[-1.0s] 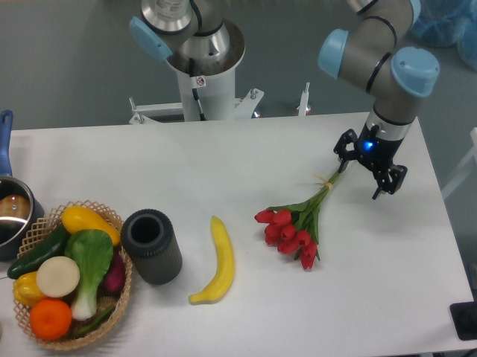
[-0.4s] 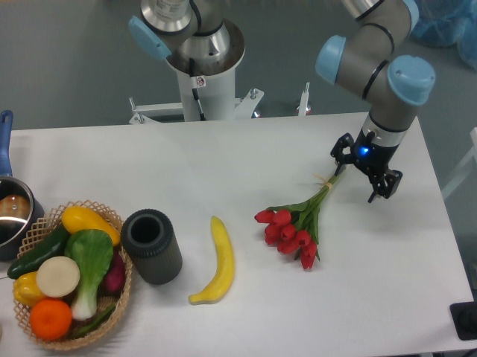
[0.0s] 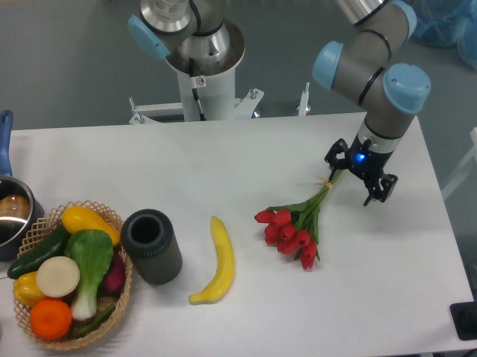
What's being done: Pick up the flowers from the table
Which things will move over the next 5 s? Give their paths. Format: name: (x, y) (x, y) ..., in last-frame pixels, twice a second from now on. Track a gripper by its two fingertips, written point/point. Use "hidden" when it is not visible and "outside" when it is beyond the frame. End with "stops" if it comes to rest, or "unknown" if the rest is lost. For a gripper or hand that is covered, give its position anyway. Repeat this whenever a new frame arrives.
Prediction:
bouquet of red tulips: (297, 224) (297, 224) (297, 224) (297, 224) (297, 224) (297, 224) (297, 224) (295, 222) (292, 219) (291, 217) (293, 212)
gripper: (365, 202)/(333, 179) (358, 210)/(325, 188) (348, 214)/(318, 190) (333, 223)/(305, 197) (328, 213)/(302, 186) (327, 210)/(303, 183) (323, 205)/(304, 181) (319, 203)/(305, 186) (314, 201)/(306, 190) (311, 197)/(306, 192) (311, 196)/(307, 192)

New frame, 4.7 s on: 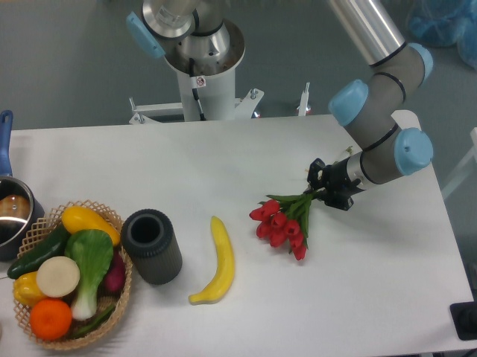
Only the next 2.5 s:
bouquet of red tulips: (291, 217) (295, 209) (299, 202) (303, 186) (306, 147) (300, 125)
gripper: (310, 197)/(306, 192) (311, 197)/(307, 192) (314, 194)/(309, 189) (310, 181)/(302, 175) (296, 161)/(287, 155) (276, 159)/(267, 152)

